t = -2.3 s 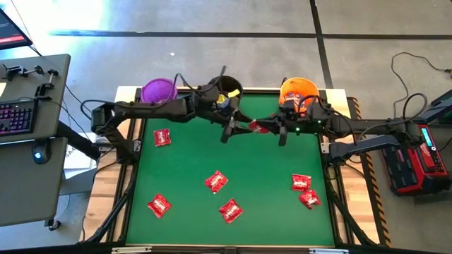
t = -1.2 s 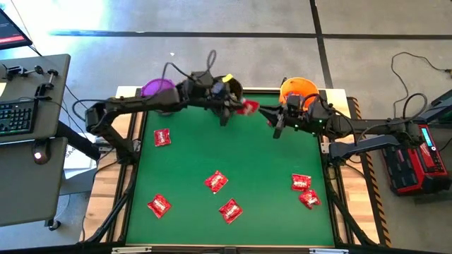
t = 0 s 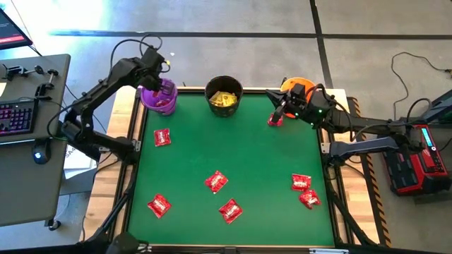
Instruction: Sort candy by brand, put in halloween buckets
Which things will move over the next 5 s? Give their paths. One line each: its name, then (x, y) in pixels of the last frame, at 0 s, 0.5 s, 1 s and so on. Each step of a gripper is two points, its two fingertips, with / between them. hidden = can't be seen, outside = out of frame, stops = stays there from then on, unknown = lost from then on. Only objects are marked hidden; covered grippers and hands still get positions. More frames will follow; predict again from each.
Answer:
red Skittles packet: (155, 92) (162, 99) (162, 101) (167, 98) (167, 98) (167, 98) (167, 98) hidden hidden hidden hidden
red Skittles packet: (301, 183) (301, 183) (301, 183) (301, 183) (301, 183) (301, 182) (301, 181) (268, 170) (238, 136) (227, 139) (226, 142)
robot's left gripper: (158, 86)/(158, 86) (161, 93)/(161, 93) (162, 91)/(165, 93) (162, 86)/(166, 90) (168, 88)/(171, 93) (172, 88)/(175, 93) (172, 88)/(175, 93) (174, 90)/(176, 94) (187, 103)/(187, 109) (206, 109)/(204, 116) (205, 113)/(204, 116)
robot's right gripper: (265, 91)/(265, 91) (265, 91)/(265, 91) (263, 100)/(264, 99) (269, 137)/(273, 132) (287, 181)/(293, 173) (292, 183)/(298, 176) (293, 179)/(295, 177) (272, 171)/(272, 171) (237, 131)/(237, 131) (233, 116)/(233, 116) (232, 144)/(236, 139)

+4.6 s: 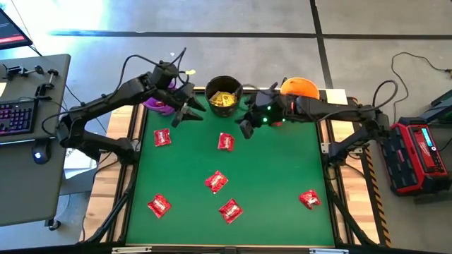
red Skittles packet: (226, 142) (226, 142) (226, 142) hidden hidden (180, 109) (177, 112) (175, 114) (174, 115) (173, 114) hidden
robot's left gripper: (206, 111)/(203, 118) (205, 115)/(205, 116) (198, 120)/(198, 120) (196, 120)/(196, 120) (186, 107)/(186, 107) (169, 101)/(169, 101) (168, 105)/(169, 113) (173, 111)/(172, 121) (173, 116)/(173, 118) (170, 107)/(170, 108) (160, 99)/(161, 99)
robot's right gripper: (235, 121)/(235, 121) (230, 148)/(234, 141) (224, 150)/(226, 140) (224, 146)/(224, 144) (209, 137)/(209, 136) (180, 114)/(180, 114) (177, 113)/(177, 113) (176, 116)/(176, 116) (176, 116)/(176, 116) (180, 110)/(182, 105) (186, 104)/(188, 99)

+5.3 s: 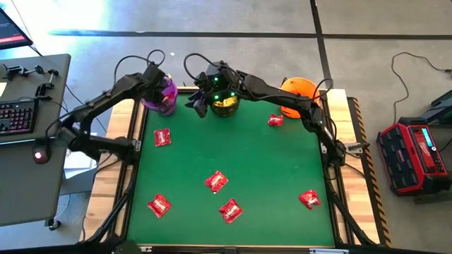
robot's left gripper: (160, 98)/(160, 99) (158, 94)/(163, 97) (156, 87)/(162, 92) stops
robot's right gripper: (187, 105)/(189, 100) (197, 104)/(201, 99) (227, 118)/(230, 112) (255, 123)/(257, 117) (273, 128)/(275, 122) (279, 131)/(280, 125) (272, 127)/(272, 126) (272, 124)/(273, 123) (280, 131)/(279, 121) (278, 126)/(277, 118) (276, 124)/(276, 123)

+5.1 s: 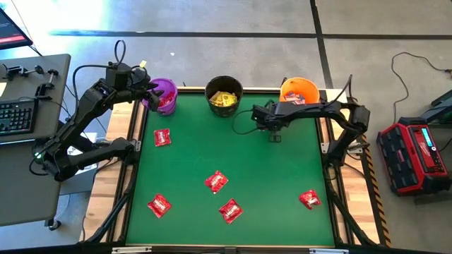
red Skittles packet: hidden (241, 125) (214, 113) (210, 112) (207, 112) (205, 112) (203, 113) (198, 107) (185, 93) (164, 91) (163, 100)
robot's left gripper: (158, 86)/(164, 91) (168, 93)/(171, 99) (182, 96)/(182, 105) (194, 97)/(193, 108) (201, 102)/(199, 114) (204, 109)/(200, 121) (203, 113)/(202, 117) (201, 108)/(200, 109) (187, 89)/(187, 90) (160, 87)/(162, 87) (161, 93)/(162, 94)
robot's right gripper: (273, 125)/(273, 124) (247, 127)/(247, 127) (217, 117)/(217, 117) (210, 113)/(210, 113) (208, 115)/(208, 115) (206, 118)/(206, 118) (206, 117)/(206, 117) (206, 117)/(207, 113) (208, 110)/(211, 105) (210, 107)/(214, 102) (211, 105)/(214, 100)

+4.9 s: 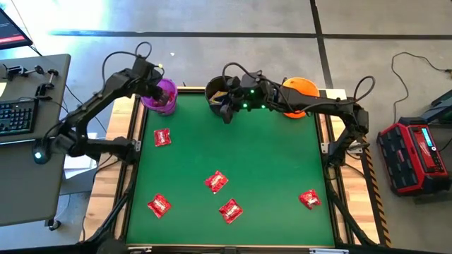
robot's left gripper: (161, 93)/(162, 94) (161, 89)/(165, 91) (164, 89)/(167, 92) (161, 95)/(163, 97) (162, 101)/(163, 103) (168, 107)/(168, 109) (170, 117)/(170, 119) (165, 117)/(165, 117) (157, 114)/(157, 114) stops
robot's right gripper: (211, 105)/(214, 100) (211, 105)/(214, 100) (212, 122)/(215, 117) (214, 162)/(218, 156) (227, 188)/(232, 181) (219, 186)/(224, 177) (221, 182)/(225, 175) (221, 181)/(221, 181) (209, 177)/(209, 175) (215, 189)/(213, 179) (217, 187)/(214, 177)

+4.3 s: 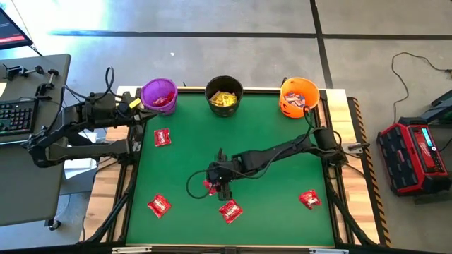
red Skittles packet: (214, 184) (214, 182) (213, 179) (213, 177) hidden hidden hidden hidden (169, 95) (166, 93) (164, 92)
robot's left gripper: (157, 114)/(157, 114) (157, 116)/(157, 116) (157, 116)/(157, 116) (157, 116)/(157, 116) (157, 117)/(157, 117) (157, 117)/(157, 117) (156, 115)/(156, 115) (148, 100)/(148, 100) (150, 100)/(151, 101) (159, 99)/(165, 106) (162, 93)/(170, 99)
robot's right gripper: (212, 187)/(212, 177) (215, 187)/(212, 176) (218, 185)/(217, 175) (212, 178)/(213, 168) (209, 181)/(208, 171) (209, 179)/(209, 175) (195, 160)/(195, 159) (173, 105)/(173, 104) (166, 90)/(167, 89) (165, 84)/(166, 83) (162, 87)/(163, 87)

